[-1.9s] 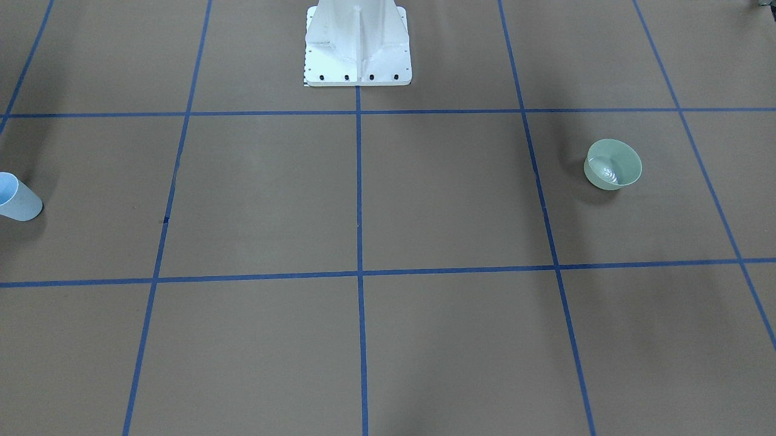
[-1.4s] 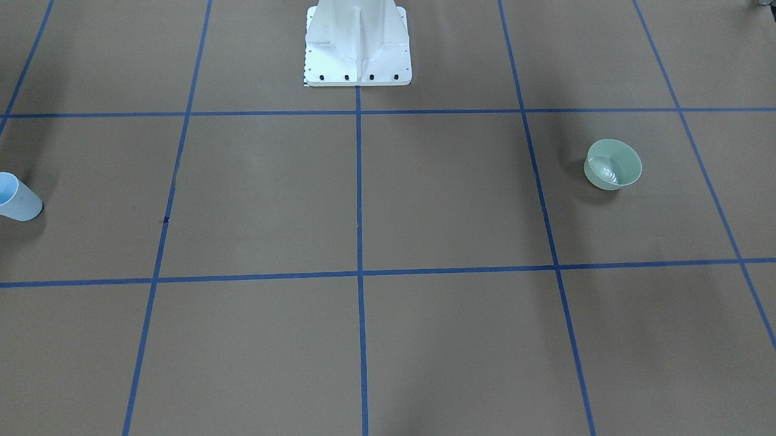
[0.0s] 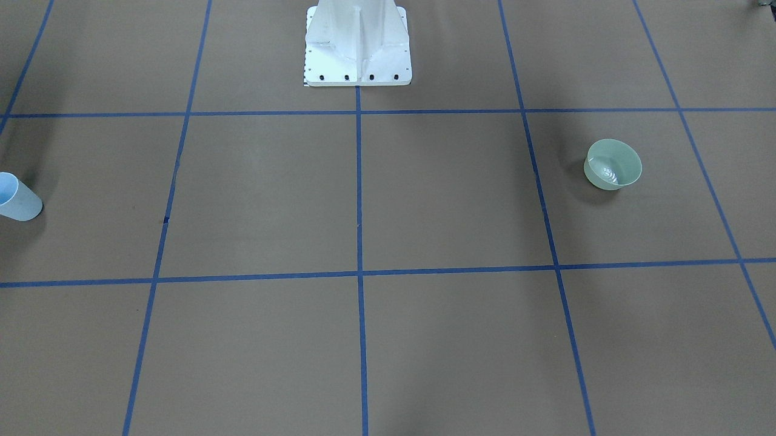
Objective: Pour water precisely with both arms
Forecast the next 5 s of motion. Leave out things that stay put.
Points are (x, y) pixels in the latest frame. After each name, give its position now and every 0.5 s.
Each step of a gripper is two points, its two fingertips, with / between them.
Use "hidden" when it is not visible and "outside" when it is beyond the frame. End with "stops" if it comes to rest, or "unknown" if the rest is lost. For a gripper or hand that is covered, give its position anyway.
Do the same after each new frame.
pale green bowl: (612, 165) (612, 165) (612, 165) (612, 165) (612, 165) (608, 163) (603, 162) (591, 162) (538, 173) (461, 194) (406, 204)
robot's left gripper: outside outside/(765, 165) (741, 174)/(702, 162) (707, 176)/(668, 168) (684, 174)/(646, 166) (662, 174)/(629, 167) (640, 173)/(634, 172) (617, 164)/(616, 164) (577, 182)/(576, 182) (494, 201)/(493, 200) (423, 214)/(422, 214)

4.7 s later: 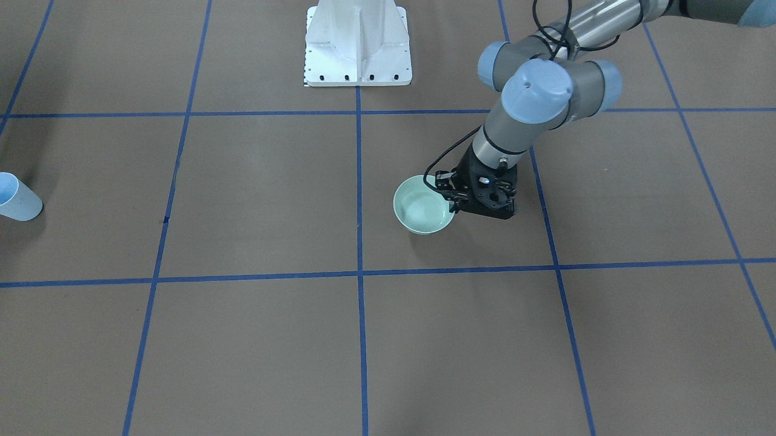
pale green bowl: (424, 205) (389, 204) (356, 203) stops
robot's left gripper: (454, 209)/(453, 208) (403, 214)/(402, 214) (384, 206)/(383, 206) (393, 207)/(372, 203) (490, 198)/(444, 186) (672, 197)/(618, 178) outside/(752, 159) outside/(768, 154) outside/(768, 153) outside/(768, 149) outside/(767, 146)
robot's right gripper: outside outside outside outside outside outside (6, 148)/outside (28, 148)/outside (49, 165)/(12, 146) (39, 182)/(7, 161) (36, 198)/(7, 178)

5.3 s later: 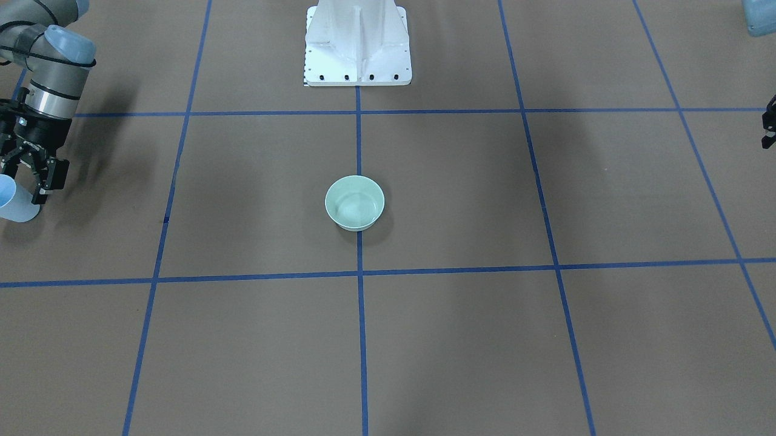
light blue cup: (12, 199) (11, 199) (8, 199) (4, 200) (4, 210) (18, 216) (86, 208) (160, 197) (238, 184) (273, 178) (303, 173)
robot's left gripper: outside/(767, 146) outside/(767, 146) outside/(767, 146) outside/(767, 147) outside outside outside outside outside stops
robot's right gripper: (35, 203)/(6, 183) (22, 207)/outside (18, 213)/outside (8, 215)/outside (0, 225)/outside (28, 234)/outside (98, 222)/(58, 226) (191, 197)/(157, 216) (258, 180)/(235, 206) (299, 184)/(280, 210) (321, 174)/(301, 199)

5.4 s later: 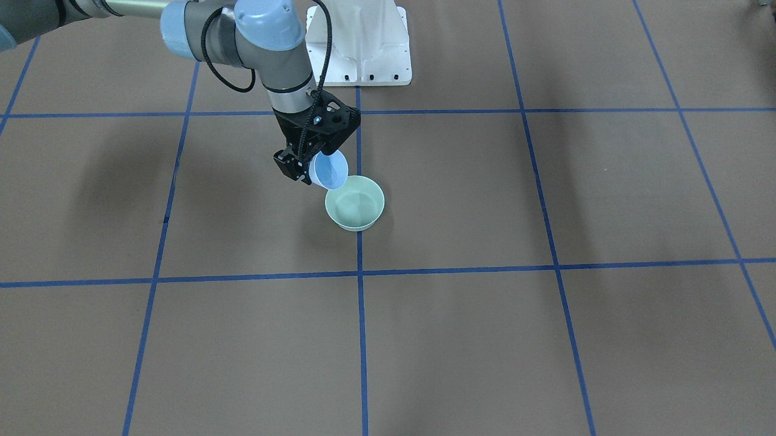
light blue cup: (327, 168) (336, 167) (338, 164) (336, 158) (334, 148) (332, 137) (338, 138) (297, 147) (257, 156) (189, 171) (104, 189)
robot's right gripper: (330, 161)/(308, 183) (338, 156)/(316, 176) (339, 154)/(316, 173) (342, 150)/(319, 167) (338, 138)/(314, 153) (337, 130)/(314, 144) (344, 131)/(321, 145) (332, 137)/(306, 153) (274, 150)/(242, 168) (219, 158)/(180, 173) (133, 188)/(92, 198)

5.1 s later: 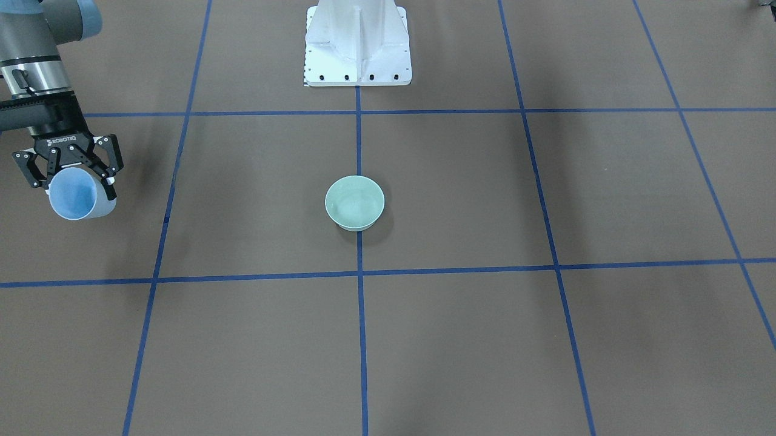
light blue cup: (80, 194) (83, 199) (86, 205) (89, 211) stops
robot's left gripper: outside outside outside outside outside outside outside outside outside/(746, 179) (669, 204)/(625, 186) (538, 204)/(496, 194)
robot's right gripper: (113, 199)/(72, 207) (100, 216)/(59, 221) (104, 219)/(65, 224) (109, 216)/(61, 221) (113, 207)/(62, 215) (91, 212)/(37, 224) (51, 243)/outside outside outside outside outside

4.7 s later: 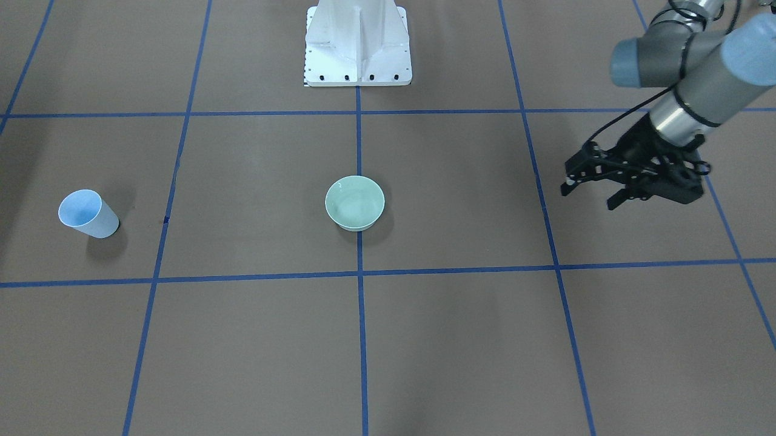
pale green bowl: (355, 202) (355, 202) (355, 202) (355, 202) (355, 201) (356, 196) (377, 196) (480, 204) (564, 208) (606, 208) (648, 207)
robot's left gripper: (607, 206)/(564, 192) (486, 205)/(444, 198) (418, 197)/(375, 197) (406, 197)/(367, 200) (390, 198)/(374, 199) (380, 196)/(379, 196) (403, 197)/(402, 197) (510, 215)/(508, 214) (612, 218)/(611, 218) (667, 215)/(665, 214) (676, 219)/(673, 218)

